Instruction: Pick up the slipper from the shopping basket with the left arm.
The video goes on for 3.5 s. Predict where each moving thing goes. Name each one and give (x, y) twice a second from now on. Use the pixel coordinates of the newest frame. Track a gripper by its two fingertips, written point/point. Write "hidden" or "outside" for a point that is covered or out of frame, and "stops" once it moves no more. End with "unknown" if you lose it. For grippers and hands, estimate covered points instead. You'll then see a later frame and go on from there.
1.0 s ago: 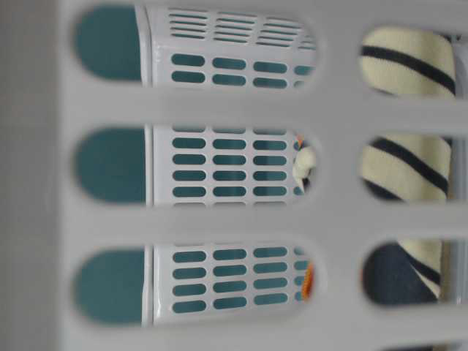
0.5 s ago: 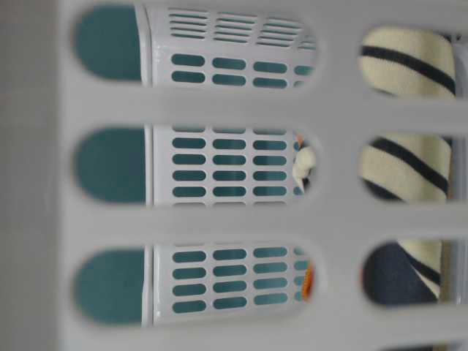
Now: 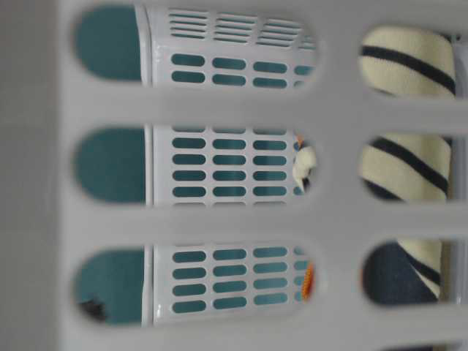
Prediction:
cream and navy striped slipper: (401, 179) (401, 179) (401, 179) (405, 179) (365, 178) (176, 172) (72, 183) (97, 187)
black robot gripper: (94, 301)/(105, 317) (201, 191)/(205, 217) (278, 91)/(285, 127) (362, 100)/(364, 131) (330, 115)/(332, 125) (142, 109)/(143, 119) (35, 118)/(36, 128) (53, 123)/(55, 134)

